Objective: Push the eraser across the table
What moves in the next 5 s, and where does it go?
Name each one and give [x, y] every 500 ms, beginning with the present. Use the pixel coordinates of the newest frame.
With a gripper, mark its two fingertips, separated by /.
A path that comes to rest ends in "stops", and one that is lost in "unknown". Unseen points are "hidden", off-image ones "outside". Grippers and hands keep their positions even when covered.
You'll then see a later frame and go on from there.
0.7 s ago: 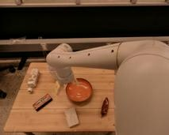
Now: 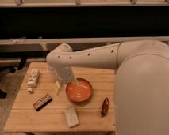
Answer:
robot's right gripper: [58, 94]/[76, 84] [58, 94]/[76, 84] [58, 94]/[76, 84] [57, 97]/[74, 86] [52, 105]/[70, 93] [52, 109]/[70, 96] [51, 112]/[68, 99] [49, 114]/[65, 101] [47, 116]/[64, 102] stops

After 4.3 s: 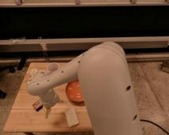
robot's right gripper: [47, 117]/[64, 102] [48, 117]/[64, 103] [48, 117]/[64, 103] [48, 118]/[64, 103] [49, 118]/[64, 103] [49, 118]/[65, 103] [49, 118]/[65, 103] [50, 119]/[65, 104] [50, 119]/[65, 104] stops

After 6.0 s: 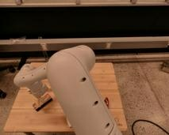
black eraser with red and white label: [43, 102] [43, 102] [44, 101] [44, 101] [44, 100] [45, 100] [45, 99] [46, 99] stops
robot's right gripper: [39, 106]/[53, 91] [33, 106]/[46, 91] [30, 108]/[42, 92] [32, 107]/[41, 96] [36, 103]/[38, 101] [36, 102]/[37, 101] [36, 103]/[37, 102] [37, 103]/[37, 102] [37, 102]/[37, 101] [37, 102]/[38, 101] [35, 106]/[40, 98]

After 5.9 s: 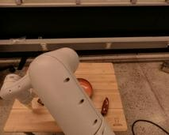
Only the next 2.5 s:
robot's right gripper: [30, 108]/[38, 97] [31, 106]/[32, 103] [32, 108]/[33, 106] [34, 109]/[36, 107] [36, 108]/[38, 105] [37, 107]/[38, 105]

